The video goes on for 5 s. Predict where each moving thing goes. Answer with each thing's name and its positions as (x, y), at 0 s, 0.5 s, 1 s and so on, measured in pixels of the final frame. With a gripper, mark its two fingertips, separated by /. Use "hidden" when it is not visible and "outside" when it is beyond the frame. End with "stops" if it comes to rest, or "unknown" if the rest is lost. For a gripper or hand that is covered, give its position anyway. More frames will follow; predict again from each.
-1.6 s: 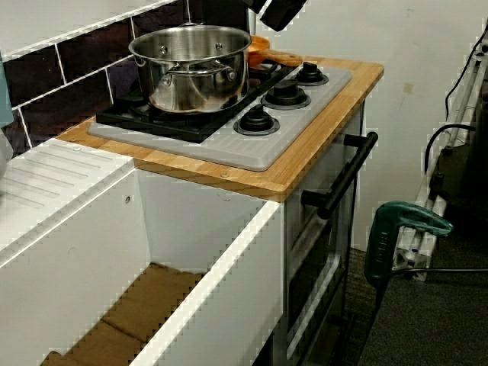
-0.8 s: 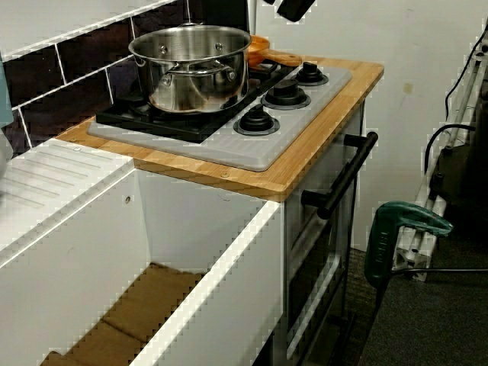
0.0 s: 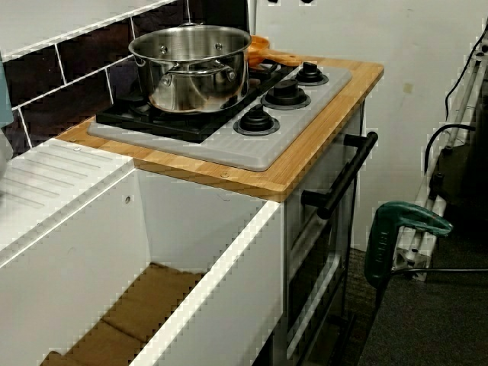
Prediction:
orange frying pan: (247, 51) (247, 51) (247, 51) (247, 51) (247, 51) (247, 51) (252, 42) (258, 33) hidden hidden hidden
black robot gripper: (272, 1)/(307, 2) (274, 27)/(307, 27) (273, 46)/(304, 44) (268, 55)/(298, 50) (266, 62)/(294, 55) (269, 67)/(292, 59) (273, 59)/(294, 52) (278, 51)/(295, 44) outside outside outside

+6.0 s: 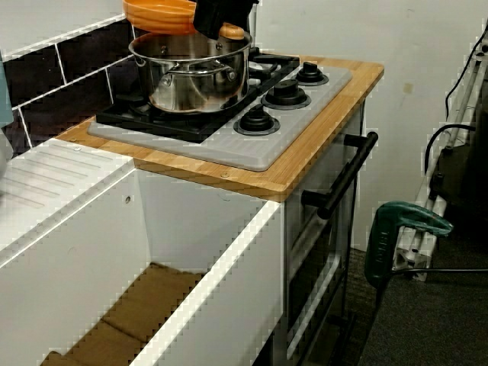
orange frying pan: (177, 17) (184, 22) (192, 36) (202, 62) (204, 67) stops
black robot gripper: (207, 37)/(231, 29) (214, 41)/(237, 34) (217, 43)/(240, 37) (213, 42)/(241, 39) (211, 40)/(241, 38) (210, 38)/(240, 37) (206, 39)/(238, 37) (199, 45)/(232, 41) (192, 50)/(226, 44) (187, 55)/(222, 48) (189, 56)/(225, 49)

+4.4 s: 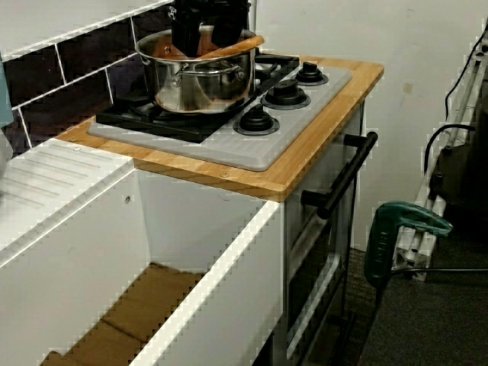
orange frying pan: (204, 67) (204, 67) (203, 67) (203, 66) (201, 61) (200, 57) (197, 42) (194, 24) (192, 14) hidden hidden
stainless steel pot: (198, 69) (198, 69) (197, 69) (196, 69) (192, 72) (188, 74) stops
black robot gripper: (187, 55)/(222, 47) (189, 55)/(225, 48) (191, 56)/(227, 49) (193, 57)/(228, 51) (198, 58)/(223, 53) (203, 59)/(217, 56) (202, 44)/(213, 41) (200, 25)/(211, 22) (198, 14)/(209, 11) outside outside

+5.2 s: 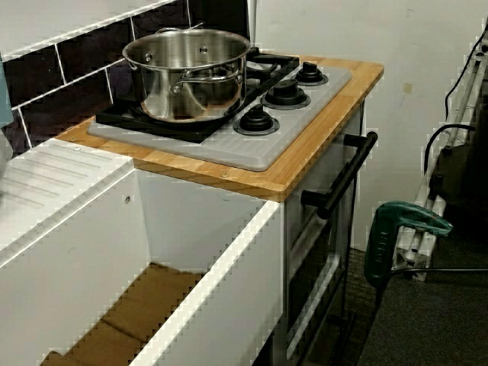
black robot gripper: outside outside outside (262, 47)/(271, 45) (260, 47)/(273, 44) (258, 47)/(276, 43) (257, 40)/(277, 36) (256, 22)/(276, 20) (255, 4)/(274, 3) outside outside

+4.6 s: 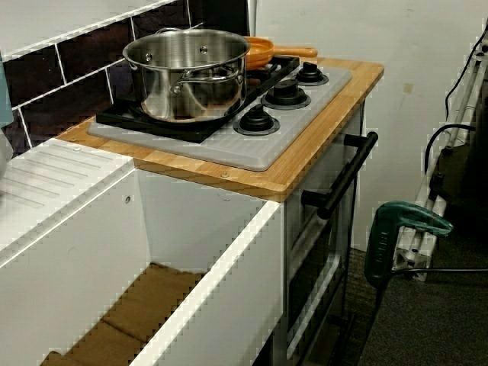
black robot gripper: outside outside (213, 34)/(245, 36) (214, 39)/(244, 40) (216, 47)/(243, 47) (218, 53)/(242, 51) (221, 50)/(240, 49) (224, 47)/(238, 47) (226, 43)/(236, 45) (222, 42)/(238, 42) (217, 40)/(240, 39)

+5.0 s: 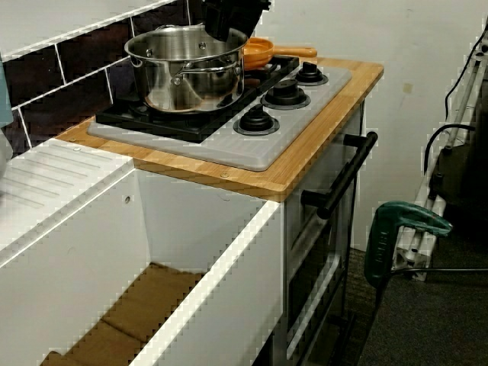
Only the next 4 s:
black robot gripper: (217, 40)/(240, 39) (217, 28)/(244, 29) (216, 17)/(248, 19) (219, 10)/(252, 12) (224, 7)/(256, 8) (228, 6)/(258, 7) (226, 15)/(254, 17) (225, 24)/(249, 27) (223, 33)/(244, 37)

